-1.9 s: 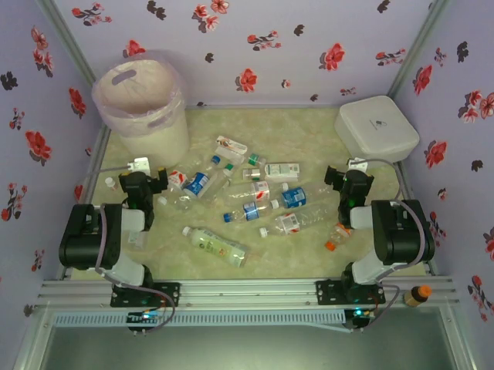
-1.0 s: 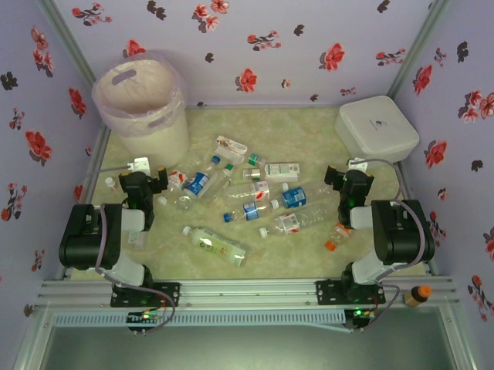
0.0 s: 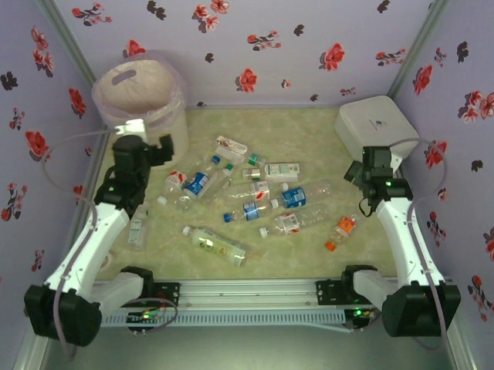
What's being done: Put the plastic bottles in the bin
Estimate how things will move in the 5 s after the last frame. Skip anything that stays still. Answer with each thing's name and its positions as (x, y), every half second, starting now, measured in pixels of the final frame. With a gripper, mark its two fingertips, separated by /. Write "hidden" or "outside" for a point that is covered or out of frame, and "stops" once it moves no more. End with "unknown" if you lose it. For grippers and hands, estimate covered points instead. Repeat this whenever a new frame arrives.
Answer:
orange-label bottle: (343, 230) (341, 215) (339, 201) (333, 185) (308, 164) (282, 143) (262, 126) hidden hidden hidden hidden
robot's left gripper: (131, 141)/(163, 136) (195, 156)/(224, 160) (206, 152)/(234, 156) (237, 146)/(258, 151) (264, 154)/(280, 157) (268, 152)/(277, 153) (242, 122)/(251, 123) (138, 78)/(151, 75) (139, 107)/(154, 105) (127, 101)/(157, 99) (169, 106)/(199, 111)
robot's right gripper: (359, 173)/(386, 188) (343, 210)/(367, 227) (349, 211)/(362, 222) (333, 160)/(343, 169) (287, 134)/(294, 141) (280, 128)/(286, 135) (288, 119)/(302, 134) (305, 148)/(324, 163) (315, 174)/(337, 191) (308, 193)/(325, 214) (307, 208)/(321, 230)

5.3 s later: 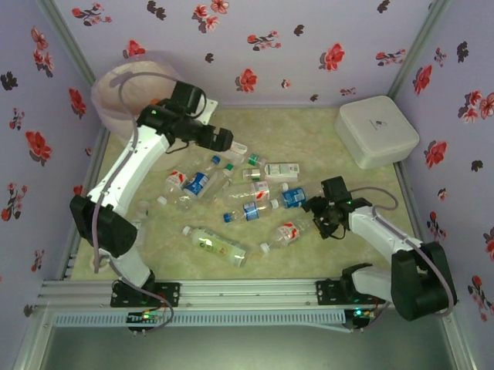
orange-label bottle: (153, 109) (153, 111) (154, 113) (154, 113) (154, 113) (154, 113) (154, 113) (154, 115) (147, 116) (142, 116) hidden
red-label clear bottle: (292, 230) (275, 198) (259, 166) (260, 165) (248, 143) (177, 93) (142, 82) (150, 99) hidden hidden hidden
robot's left gripper: (201, 134)/(227, 141) (238, 136)/(257, 143) (249, 154)/(264, 159) (256, 153)/(264, 155) (244, 133)/(251, 135) (150, 57)/(161, 56) (136, 78)/(146, 79) (143, 101)/(156, 102) (133, 101)/(160, 104) (108, 90)/(142, 95) (175, 144)/(204, 153)
robot's right gripper: (305, 210)/(317, 228) (303, 177)/(314, 188) (265, 138)/(274, 146) (264, 137)/(272, 144) (281, 126)/(299, 139) (297, 147)/(319, 160) (300, 151)/(323, 162) (308, 155)/(333, 166) (318, 165)/(341, 181) (323, 178)/(337, 199) (319, 182)/(328, 202)

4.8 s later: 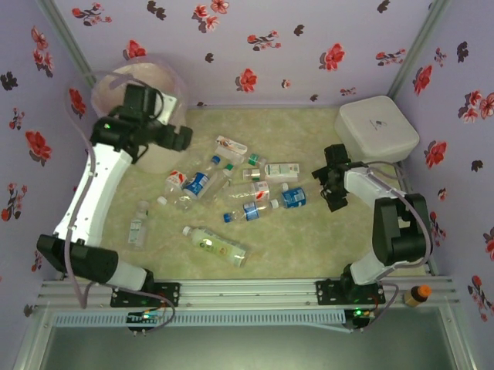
blue-label bottle with white cap: (303, 195) (304, 197) (294, 179) (279, 171) (270, 168) (268, 166) (257, 153) (196, 91) (140, 77) (139, 91) hidden
robot's left gripper: (153, 125)/(184, 134) (197, 151)/(224, 160) (234, 150)/(257, 159) (252, 153)/(274, 161) (268, 161)/(286, 167) (270, 162)/(280, 165) (264, 158)/(275, 162) (183, 75)/(197, 79) (123, 74)/(137, 74) (141, 104)/(153, 104) (136, 108)/(163, 109)
robot's right gripper: (320, 181)/(331, 203) (320, 186)/(327, 200) (316, 155)/(324, 167) (275, 142)/(284, 148) (273, 134)/(281, 140) (272, 134)/(285, 142) (315, 126)/(336, 140) (317, 154)/(341, 164) (314, 160)/(339, 169) (315, 159)/(339, 168) (313, 162)/(337, 172)

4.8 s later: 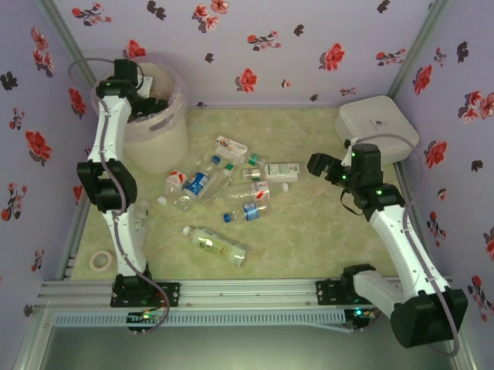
clear square bottle: (138, 227) (138, 227) (138, 227) (138, 227) (146, 229) (159, 231) (161, 235) (158, 227) (147, 206) (116, 142) (120, 78)
robot's left gripper: (139, 113)/(163, 114) (127, 89)/(156, 92) (88, 146)/(126, 140) (126, 218)/(154, 205) (126, 229)/(149, 211) (138, 238)/(159, 218) (146, 232)/(158, 219) (149, 226)/(158, 217) (131, 197)/(140, 191) (98, 116)/(111, 110) (108, 54)/(120, 50)
robot's right gripper: (314, 160)/(338, 170) (311, 162)/(335, 172) (310, 153)/(333, 164) (313, 145)/(334, 159) (315, 147)/(336, 161) (315, 147)/(335, 160) (313, 146)/(334, 161) (313, 147)/(333, 161) (315, 145)/(335, 159) stops

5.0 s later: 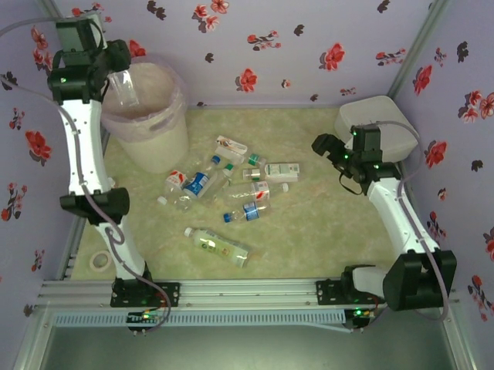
green-label bottle: (219, 247) (219, 247) (219, 247) (219, 247) (219, 247) (219, 247) (219, 244) (244, 170) (245, 151) (242, 149) (213, 111)
robot's left gripper: (108, 53)/(120, 50) (132, 84)/(143, 82) (145, 118)/(156, 117) (136, 114)/(162, 111) (105, 86)/(138, 84) (113, 112)/(144, 104) (111, 115)/(142, 106) (155, 105)/(182, 97) (227, 130)/(247, 123) (235, 129)/(245, 125) (227, 117)/(237, 113)
robot's right gripper: (318, 144)/(337, 159) (320, 147)/(341, 162) (323, 155)/(344, 170) (315, 164)/(339, 173) (251, 203)/(270, 184) (235, 264)/(245, 239) (236, 261)/(243, 247) (248, 196)/(259, 189) (242, 177)/(254, 171) (239, 174)/(249, 169) (242, 170)/(266, 162)

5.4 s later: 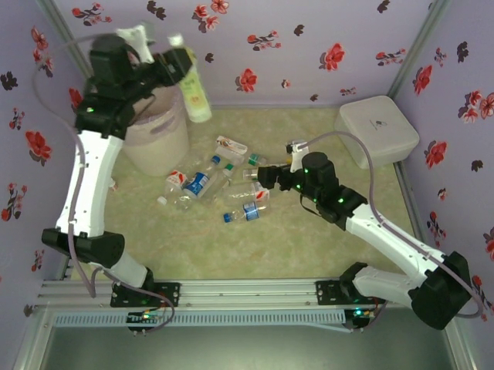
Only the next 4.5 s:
green-label bottle: (191, 80) (169, 89) (147, 99) (148, 105) (149, 112) (149, 118) stops
white-label square bottle: (273, 173) (273, 173) (273, 173) (273, 173) (273, 173) (273, 173) (273, 173) (273, 172) (272, 171) (282, 161)
robot's left gripper: (177, 59)/(189, 55) (111, 45)/(124, 38) (141, 97)/(153, 94) (146, 111)/(165, 107) (140, 107)/(166, 102) (113, 88)/(145, 87) (142, 114)/(176, 121) (167, 155)/(197, 160) (170, 153)/(199, 159) (190, 148)/(217, 154)
robot's right gripper: (261, 167)/(286, 161) (268, 172)/(294, 167) (273, 176)/(300, 172) (276, 178)/(303, 174) (288, 172)/(314, 176) (302, 164)/(316, 186) (292, 152)/(305, 175) (286, 154)/(298, 177) (286, 158)/(295, 175) (300, 142)/(307, 155)

